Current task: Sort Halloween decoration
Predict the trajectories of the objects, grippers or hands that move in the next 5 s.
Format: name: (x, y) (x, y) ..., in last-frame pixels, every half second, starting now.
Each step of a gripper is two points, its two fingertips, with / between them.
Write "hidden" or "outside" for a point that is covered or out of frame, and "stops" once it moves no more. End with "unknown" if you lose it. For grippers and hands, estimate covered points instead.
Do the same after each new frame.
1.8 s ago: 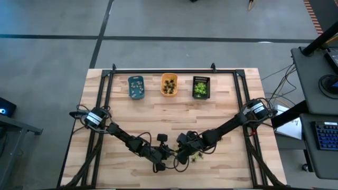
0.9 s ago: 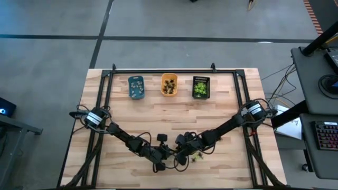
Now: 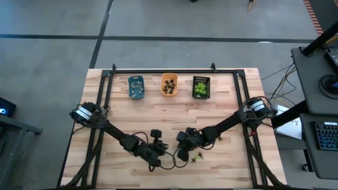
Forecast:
black camera cover: (156, 163) (150, 150) (149, 147) stops
robot's left gripper: (168, 145)/(168, 147) (159, 130)/(160, 131) (158, 126)/(158, 127) stops
robot's right gripper: (177, 147)/(178, 146) (186, 123)/(186, 123) (201, 84)/(202, 84) (200, 80)/(202, 79) (190, 105)/(192, 103) (198, 129)/(199, 127) (217, 139)/(220, 137) (220, 141)/(222, 139) (220, 141)/(222, 139) (216, 138)/(216, 138) (193, 134)/(193, 134)

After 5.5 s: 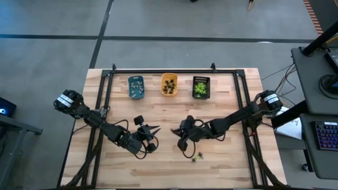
black toy spider: (173, 130) (166, 111) (166, 81) hidden hidden hidden hidden (168, 84) stops
black camera cover: (151, 147) (143, 151) (140, 153) (140, 153) (140, 153) (140, 154) (140, 155) (140, 157) (139, 160) (144, 166) (152, 169)
robot's left gripper: (160, 126)/(160, 128) (152, 127)/(153, 128) (149, 128)/(150, 130) (149, 129)/(150, 130) (149, 129)/(150, 130) (149, 129)/(150, 130) (151, 132)/(151, 133) (151, 132)/(152, 134) (154, 139)/(155, 140) (160, 147)/(160, 148) (175, 154)/(175, 155)
robot's right gripper: (173, 132)/(173, 132) (167, 113)/(167, 113) (166, 82)/(166, 82) (165, 77)/(165, 77) (163, 77)/(165, 75) (160, 81)/(161, 79) (169, 110)/(169, 107) (183, 144)/(183, 141) (194, 162)/(193, 159) (201, 165)/(201, 161) (205, 165)/(205, 161)

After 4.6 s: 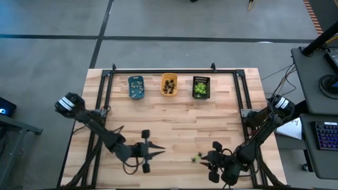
black camera cover: (146, 168) (154, 170) (160, 172) stops
robot's left gripper: (164, 149)/(164, 151) (176, 153)/(176, 155) (177, 152)/(177, 153) (177, 152)/(177, 153) (177, 151)/(177, 153) (177, 151)/(177, 153) (177, 151)/(177, 153) (177, 151)/(177, 153) (176, 148)/(177, 149) stops
robot's right gripper: (201, 163)/(202, 160) (205, 164)/(205, 161) (204, 161)/(204, 158) (203, 161)/(204, 155) (202, 159)/(203, 154) (202, 158)/(203, 155) (203, 157)/(203, 157) (203, 157)/(203, 157) (203, 158)/(203, 158) (201, 156)/(201, 155) (202, 159)/(202, 155)

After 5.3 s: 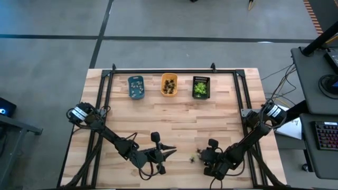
small white decoration: (200, 155) (199, 155) (199, 156) (194, 153) (176, 131) (156, 107) (140, 91) (133, 84) (134, 87) stops
black camera cover: (161, 169) (161, 169) (161, 169) (153, 168) (136, 156) (124, 144) (119, 139) (119, 138) (119, 138) (124, 145) (128, 151)
robot's left gripper: (176, 148)/(177, 149) (176, 148)/(176, 149) (176, 148)/(176, 149) (171, 147)/(171, 149) (152, 134)/(152, 136) (139, 120)/(139, 122) (134, 115)/(135, 117) (134, 115)/(135, 117) (134, 115)/(135, 117) (136, 117)/(136, 119) (141, 124)/(141, 125)
robot's right gripper: (200, 159)/(201, 154) (198, 156)/(199, 153) (199, 156)/(199, 155) (197, 157)/(197, 157) (177, 133)/(177, 133) (155, 104)/(155, 104) (140, 90)/(140, 90) (136, 84)/(136, 83) (135, 85)/(136, 83) (138, 92)/(138, 90) (154, 115)/(154, 112)

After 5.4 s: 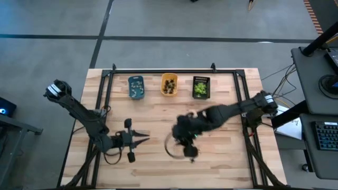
black camera cover: (131, 157) (149, 163) (160, 162) (169, 160) (172, 158) (174, 158) (175, 157) (175, 155) (175, 155) stops
robot's left gripper: (149, 135)/(149, 137) (167, 147)/(167, 149) (181, 150)/(181, 152) (188, 149)/(188, 150) (193, 146)/(191, 150) (194, 148)/(192, 152) (196, 147)/(193, 151) (196, 147)/(194, 150) (196, 147)/(193, 150) (195, 147)/(192, 150) (194, 144)/(191, 147)
robot's right gripper: (176, 143)/(175, 140) (199, 155)/(199, 153) (204, 164)/(204, 162) (204, 156)/(204, 154) (205, 156)/(205, 154) (204, 154)/(204, 152) (203, 154)/(203, 152) (202, 154)/(202, 152) (200, 153)/(201, 151) (200, 153)/(200, 151) (198, 151)/(198, 150)

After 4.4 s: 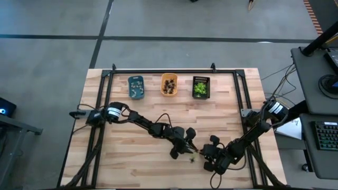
black camera cover: (174, 154) (174, 152) (172, 151) (171, 151) (172, 152) (174, 154) (175, 161) stops
robot's left gripper: (195, 148)/(192, 151) (194, 144)/(191, 147) (193, 145)/(190, 148) (191, 145)/(188, 148) (193, 148)/(190, 149) (192, 145)/(189, 147) (193, 140)/(190, 143) (192, 134)/(190, 138) (181, 130)/(181, 135) (173, 125)/(172, 130) (173, 124)/(173, 129)
robot's right gripper: (200, 153)/(200, 151) (199, 152)/(199, 150) (198, 151)/(198, 149) (198, 151)/(198, 149) (198, 151)/(198, 149) (196, 149)/(196, 147) (196, 150)/(197, 148) (195, 150)/(196, 148) (192, 150)/(194, 144) (191, 149)/(193, 143) (191, 147)/(192, 145)

